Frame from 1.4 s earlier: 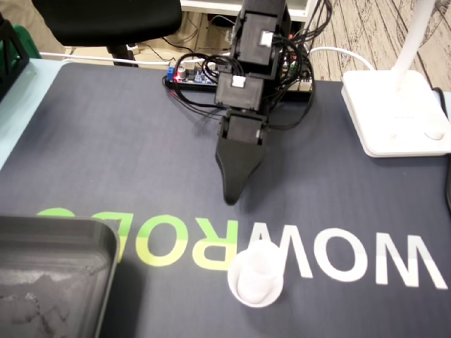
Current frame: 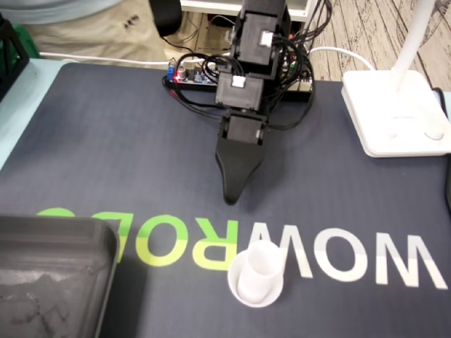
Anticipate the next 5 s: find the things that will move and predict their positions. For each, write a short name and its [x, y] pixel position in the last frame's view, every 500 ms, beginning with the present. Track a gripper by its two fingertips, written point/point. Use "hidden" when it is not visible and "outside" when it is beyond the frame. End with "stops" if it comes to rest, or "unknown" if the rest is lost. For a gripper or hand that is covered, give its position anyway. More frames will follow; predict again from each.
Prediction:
gripper: [230, 201]/[231, 204] [231, 201]/[231, 204] [231, 201]/[232, 204] [231, 202]/[232, 204] [229, 203]/[231, 205] [217, 210]/[232, 209] [218, 233]/[276, 229] [226, 258]/[317, 254] [231, 273]/[313, 272] [235, 289]/[308, 291] [233, 293]/[299, 296]

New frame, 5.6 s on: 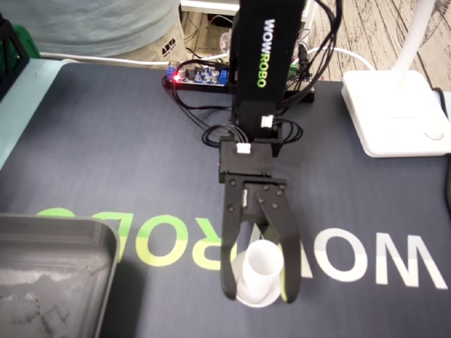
narrow white cup: [260, 271] [259, 266] [240, 258] [210, 250] [192, 244] hidden hidden hidden [42, 327] [110, 300] [222, 254]
wide white cup: [257, 278] [260, 272] stops
gripper: [232, 298]/[288, 301] [240, 300]/[277, 303] [219, 301]/[250, 306] [179, 299]/[212, 308] [155, 299]/[189, 310] outside outside outside outside outside [247, 283]/[285, 287]

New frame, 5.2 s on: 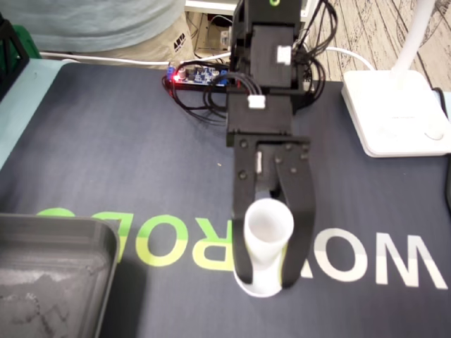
narrow white cup: [267, 236] [269, 260] [267, 268] [266, 267] stops
gripper: [247, 283]/[285, 287] [252, 302]/[285, 304] [252, 304]/[293, 307] [255, 253]/[312, 252] [259, 189]/[334, 184] [239, 193]/[275, 192] [230, 202]/[240, 205] [232, 203]/[235, 206] stops

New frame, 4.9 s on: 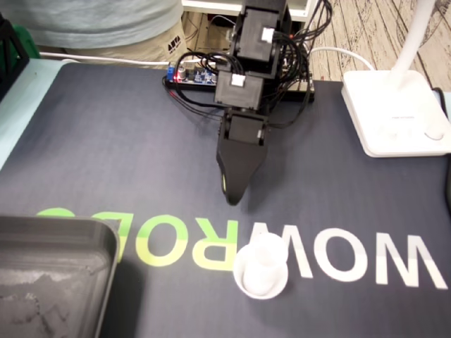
black office chair: hidden hidden [113, 20] [99, 20] [88, 20] stops

